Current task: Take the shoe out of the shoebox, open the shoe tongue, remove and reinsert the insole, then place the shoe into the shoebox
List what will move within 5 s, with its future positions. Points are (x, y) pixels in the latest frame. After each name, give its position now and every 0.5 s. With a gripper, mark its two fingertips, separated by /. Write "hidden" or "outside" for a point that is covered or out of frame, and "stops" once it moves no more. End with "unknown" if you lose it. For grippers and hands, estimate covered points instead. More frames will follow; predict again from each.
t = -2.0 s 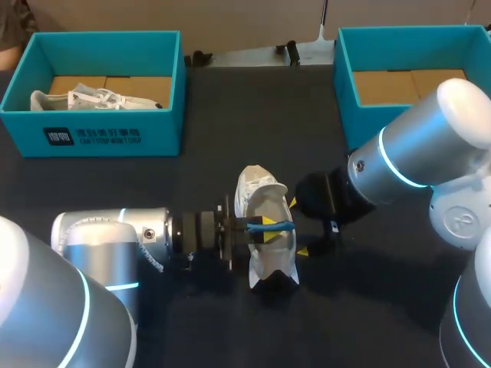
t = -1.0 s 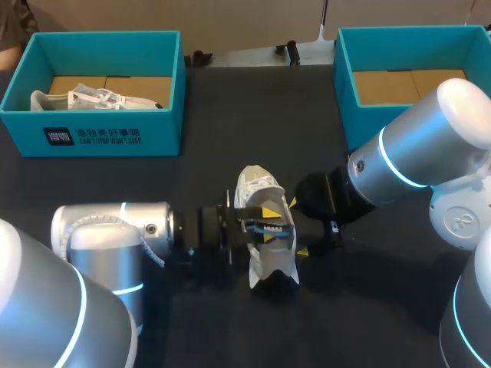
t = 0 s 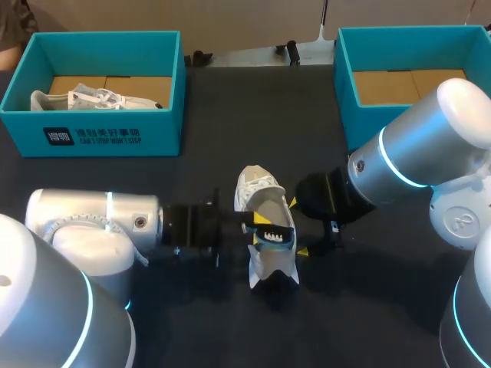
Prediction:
black and blue insole: (271, 233) (270, 228) (272, 225) (271, 223) (271, 219) stops
robot's left gripper: (269, 225)/(269, 234) (269, 229)/(269, 232) (274, 224)/(274, 232) (274, 232)/(274, 235) (276, 224)/(276, 227) (281, 223)/(281, 233) (273, 235)/(273, 238) (277, 223)/(277, 225) (280, 225)/(280, 233) (273, 224)/(272, 238) (277, 230)/(277, 232)

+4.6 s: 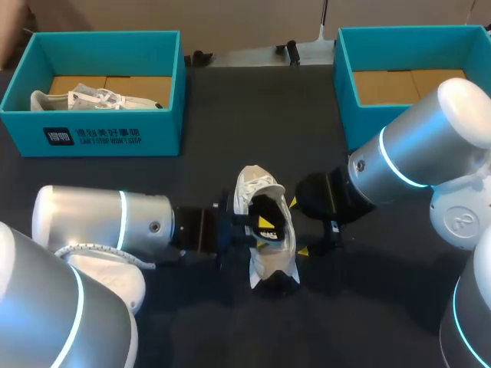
robot's left gripper: (271, 228)/(271, 238) (278, 230)/(277, 232) (283, 220)/(282, 234) (275, 232)/(275, 234) (279, 227)/(278, 238) (277, 210)/(274, 231) (273, 209)/(270, 231) (264, 199)/(253, 242) (252, 195)/(228, 238) (241, 185)/(212, 226) (239, 190)/(209, 230)

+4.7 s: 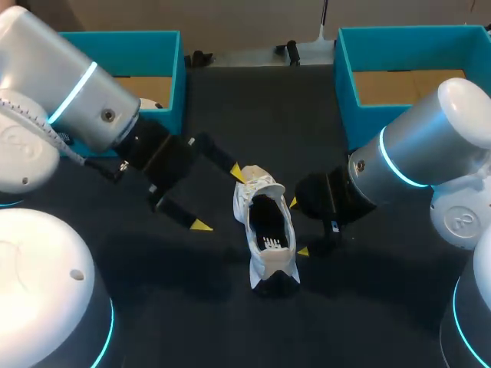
robot's left gripper: (241, 185)/(212, 227) (236, 196)/(201, 234) (244, 199)/(201, 224) (260, 194)/(214, 210) (271, 189)/(225, 201) (263, 206)/(252, 209) (263, 228)/(263, 228) (268, 232)/(268, 232) (273, 237)/(273, 237) (278, 239)/(278, 239) (276, 247)/(276, 247)
robot's right gripper: (302, 252)/(295, 211) (314, 248)/(306, 209) (344, 239)/(334, 200) (381, 221)/(367, 184) (399, 213)/(383, 174) stops

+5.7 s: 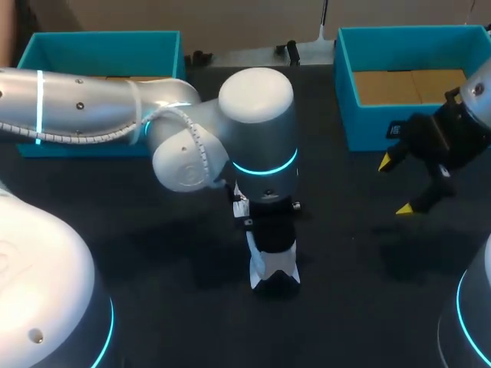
robot's left gripper: (277, 247)/(277, 247) (272, 256)/(272, 256) (274, 244)/(273, 244) (270, 223)/(264, 225) (283, 216)/(247, 223) (284, 210)/(243, 216) (288, 183)/(247, 191) (281, 170)/(247, 178) (269, 188)/(256, 191) (269, 209)/(256, 212) (273, 204)/(260, 206)

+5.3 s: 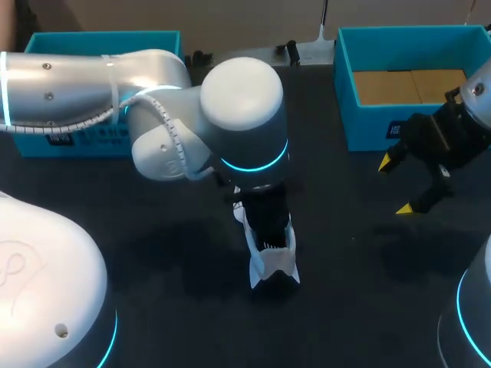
robot's left gripper: (275, 213)/(262, 215) (266, 208)/(253, 213) (256, 195)/(235, 215) (257, 193)/(229, 227) (250, 198)/(241, 242) (262, 222)/(265, 265) (271, 239)/(276, 282) (273, 248)/(279, 288) (274, 258)/(278, 290) (275, 272)/(277, 287) (276, 278)/(277, 284)

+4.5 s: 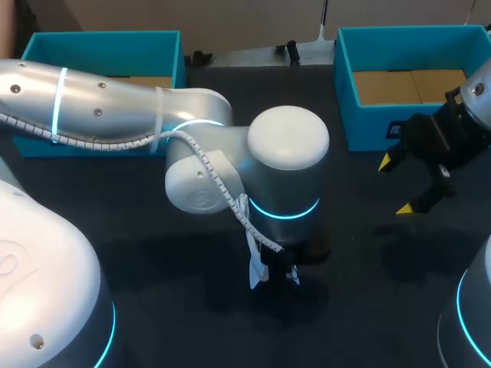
white sneaker: (267, 230) (269, 223) (254, 195) (252, 150) (255, 146) (266, 133) (242, 104) (193, 80) (143, 62) (95, 51) (70, 44)
black and blue insole: hidden hidden (254, 189) (251, 146) (254, 141) (265, 129) (242, 99) hidden hidden hidden hidden
robot's left gripper: (275, 272)/(277, 287) (276, 278)/(277, 284) (264, 246)/(265, 252) (260, 209)/(261, 215) (264, 204)/(265, 210) (276, 192)/(277, 199) (247, 153)/(247, 159) (192, 121)/(191, 126) (131, 100)/(129, 104) (79, 83)/(77, 87) (42, 68)/(41, 71)

